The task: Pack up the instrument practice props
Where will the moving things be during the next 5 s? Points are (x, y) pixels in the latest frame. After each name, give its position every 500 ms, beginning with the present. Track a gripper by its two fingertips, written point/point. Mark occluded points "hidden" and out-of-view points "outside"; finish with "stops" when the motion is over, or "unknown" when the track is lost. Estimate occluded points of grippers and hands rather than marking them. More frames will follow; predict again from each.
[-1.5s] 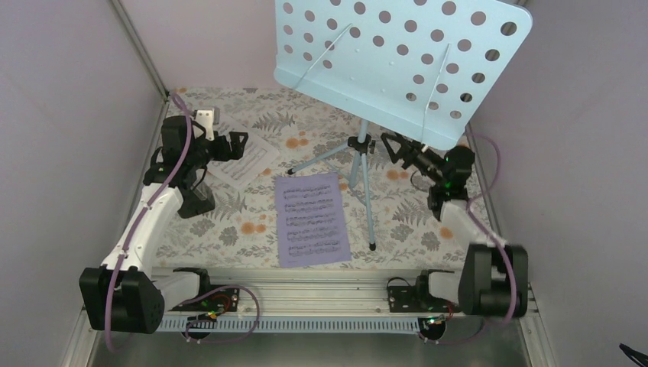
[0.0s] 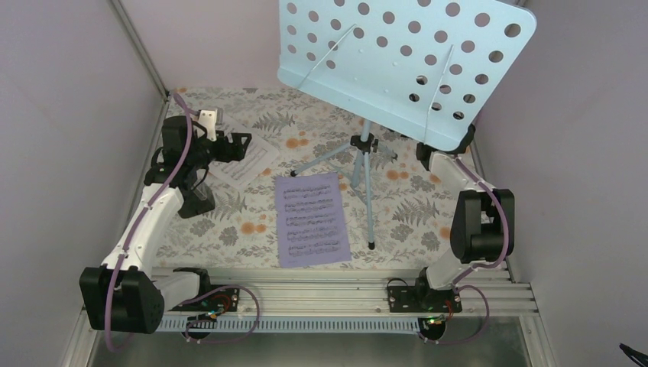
light blue music stand: (395, 91) (393, 97) (398, 99) (407, 97) (417, 93) (423, 84) (424, 95) (421, 103) (419, 101) (423, 101) (429, 101)
robot's left gripper: (224, 133)/(251, 136) (310, 173)/(327, 183) (361, 190)/(377, 203) (374, 186)/(376, 188) (380, 171)/(383, 173) (381, 166)/(383, 169) (374, 182)/(377, 186) (361, 177)/(376, 199) (369, 163)/(388, 189) (382, 161)/(399, 183) (389, 162)/(399, 175)
robot's right gripper: (369, 107)/(368, 98) (368, 109)/(368, 103) (371, 110)/(372, 104) (374, 106)/(376, 101) (383, 97)/(386, 91) (385, 98)/(389, 93) (385, 117)/(388, 114) (387, 118)/(391, 116) (386, 119)/(390, 117) (391, 118)/(395, 116) (397, 118)/(402, 116)

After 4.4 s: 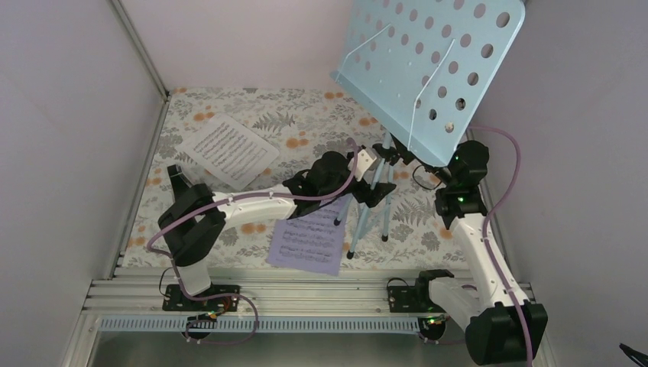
light blue music stand: (420, 101) (429, 101) (433, 105) (438, 111) (444, 117) (401, 105) (362, 91) (380, 113) (385, 130) (389, 148) (388, 151)
purple sheet music page: (310, 229) (323, 224) stops
robot's left gripper: (376, 163)/(395, 187) (388, 162)/(399, 175) (390, 159)/(404, 177) (398, 164)/(406, 176) (361, 167)/(368, 180) (324, 168)/(331, 179) (302, 156)/(312, 164) (302, 155)/(308, 167) (316, 158)/(319, 170) (319, 164)/(322, 175) (333, 139)/(340, 157)
robot's right gripper: (388, 120)/(392, 118) (396, 118)/(400, 116) (405, 110)/(410, 108) (412, 109)/(416, 108) (401, 124)/(405, 123) (403, 136)/(413, 136) (410, 155)/(424, 158) (437, 156)/(455, 160) (450, 161)/(471, 167) stops

